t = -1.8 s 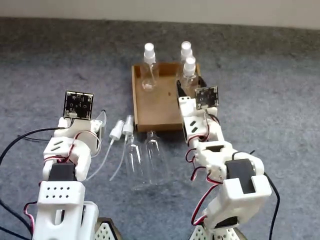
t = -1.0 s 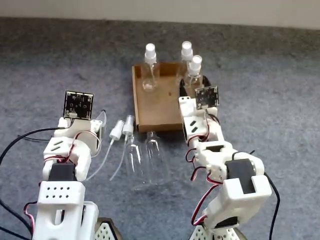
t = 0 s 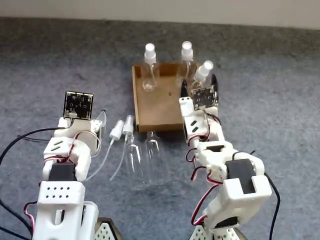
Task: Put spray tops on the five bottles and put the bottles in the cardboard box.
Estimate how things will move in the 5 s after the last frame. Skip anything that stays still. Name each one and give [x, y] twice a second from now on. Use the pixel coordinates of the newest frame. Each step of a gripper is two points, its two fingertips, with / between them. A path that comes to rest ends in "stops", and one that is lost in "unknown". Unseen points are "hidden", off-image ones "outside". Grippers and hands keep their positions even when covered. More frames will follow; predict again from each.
clear bottle with white spray top: [198, 85] [198, 86] [198, 86] [194, 88] [191, 89] stops
clear plastic bottle: [155, 159] [155, 159] [155, 159] [155, 159] [155, 159] [155, 159] [155, 159] [155, 159] [155, 160] [153, 164] [193, 152]
right gripper: [185, 80]/[214, 74] [185, 81]/[212, 73] [184, 82]/[211, 73] [185, 78]/[213, 67] [186, 58]/[218, 48] [168, 51]/[198, 40] [143, 108]/[166, 97] [144, 158]/[165, 147] [149, 169]/[168, 158] [148, 173]/[166, 162] [187, 162]/[205, 156]

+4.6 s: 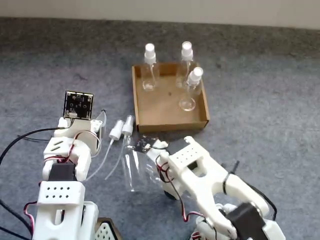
clear plastic bottle: [153, 164] [203, 149] [254, 134] [264, 130] [264, 128] [264, 126] hidden hidden hidden hidden hidden
clear plastic bottle: [132, 164] [137, 164] [143, 163] stops
left gripper: [76, 112]/[104, 111] [76, 112]/[104, 111] [76, 113]/[104, 112] [77, 113]/[104, 112] [77, 113]/[104, 112] [77, 113]/[104, 112] [77, 113]/[104, 112] [77, 113]/[104, 112] [77, 113]/[104, 112] [77, 113]/[102, 113] [80, 117]/[99, 117]
right gripper: [148, 174]/[166, 163] [197, 159]/[215, 155] [246, 144]/[264, 146] [256, 137]/[274, 141] [257, 132]/[275, 136] [258, 127]/[275, 131] [257, 126]/[275, 130] [256, 125]/[274, 129] [254, 126]/[272, 130] [250, 118]/[269, 122] [237, 106]/[258, 107]

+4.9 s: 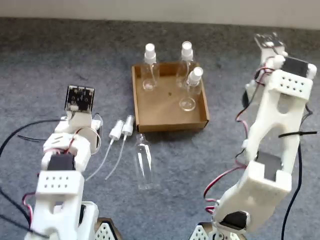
clear plastic bottle: hidden hidden [203, 160] [202, 157] [201, 159] [201, 160] [201, 160] [195, 153] [180, 146] [154, 137] [158, 136]
white spray top with tube: [109, 148] [109, 148] [109, 148] [109, 148] [109, 148] [110, 149] [106, 144] [93, 125] [92, 95] [111, 53] [157, 59]
white spray top with tube: [122, 145] [122, 145] [122, 145] [122, 145] [123, 145] [124, 145] [128, 147] stops
left gripper: [77, 115]/[97, 114] [92, 127]/[107, 130] [102, 131]/[118, 134] [105, 133]/[121, 135] [107, 133]/[121, 135] [108, 133]/[120, 135] [107, 129]/[116, 131] [93, 105]/[103, 107] [90, 70]/[104, 72] [109, 25]/[130, 28] [156, 33]/[176, 39]
right gripper: [246, 101]/[266, 104] [203, 126]/[226, 121] [193, 160]/[213, 151] [189, 155]/[209, 145] [188, 156]/[208, 146] [187, 157]/[207, 146] [187, 157]/[207, 146] [180, 148]/[201, 138] [164, 138]/[185, 127] [137, 128]/[157, 118] [141, 133]/[161, 119]

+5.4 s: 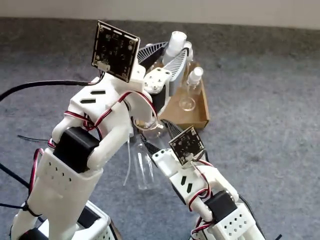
clear plastic bottle: [158, 136] [158, 136] [160, 137] [166, 136] [166, 136] [165, 136] [166, 136] [166, 136] [165, 134] [157, 118] [149, 101]
white spray top with tube: [167, 66] [167, 62] [165, 72] [161, 86] [159, 107] [160, 120] [162, 121] [163, 121] [162, 120] [154, 101] [146, 82]
left gripper: [168, 43]/[187, 49] [167, 38]/[185, 43] [164, 49]/[180, 54] [156, 66]/[173, 70] [151, 91]/[169, 94] [149, 103]/[167, 107] [141, 98]/[164, 103] [132, 89]/[158, 94] [132, 86]/[157, 93] [118, 96]/[148, 103] [103, 107]/[138, 113]
right gripper: [141, 134]/[162, 119] [141, 134]/[162, 119] [143, 134]/[163, 119] [149, 133]/[169, 117] [150, 134]/[169, 117] [150, 133]/[169, 117] [149, 130]/[170, 117] [149, 128]/[170, 117] [148, 126]/[170, 115] [139, 109]/[162, 99] [131, 91]/[155, 83]

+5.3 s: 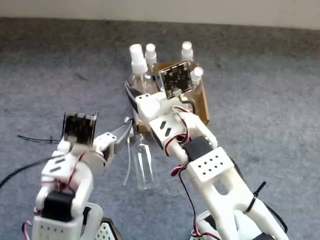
clear plastic bottle: [145, 92] [145, 97] [145, 102] [145, 106] [149, 103] [153, 101] [154, 99] [152, 99] [152, 99] stops
white spray top with tube: [141, 73] [141, 77] [141, 82] [141, 86] [146, 86] [151, 85] [153, 86] [151, 88] [152, 88] [154, 88] [155, 87]
left gripper: [95, 113]/[133, 119] [99, 113]/[135, 123] [102, 113]/[137, 126] [106, 113]/[139, 130] [87, 112]/[124, 120] [69, 110]/[109, 111] [58, 110]/[100, 105] [59, 110]/[100, 106] [60, 110]/[101, 106] stops
right gripper: [126, 82]/[151, 74] [127, 87]/[152, 78] [127, 92]/[153, 83] [127, 97]/[154, 88] [132, 92]/[158, 84] [138, 87]/[162, 80] [140, 87]/[164, 80] [139, 91]/[164, 84] [141, 90]/[165, 84] [142, 90]/[166, 84] [143, 89]/[168, 83]

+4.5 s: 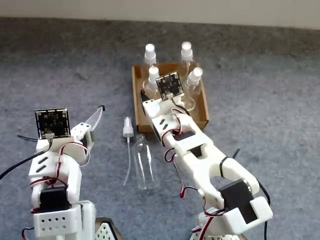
left gripper: [62, 110]/[103, 106] [62, 110]/[103, 106] [63, 110]/[103, 107] [63, 110]/[103, 107] [63, 110]/[103, 107] [64, 112]/[104, 109] [64, 114]/[103, 113] [58, 118]/[97, 116] [48, 123]/[86, 119] stops
right gripper: [142, 90]/[166, 84] [143, 89]/[168, 83] [143, 85]/[169, 80] [145, 88]/[170, 81] [139, 65]/[168, 58] [146, 58]/[174, 49] [162, 107]/[189, 97] [157, 140]/[182, 128] [139, 162]/[161, 147] [132, 165]/[153, 151] [135, 174]/[155, 160]

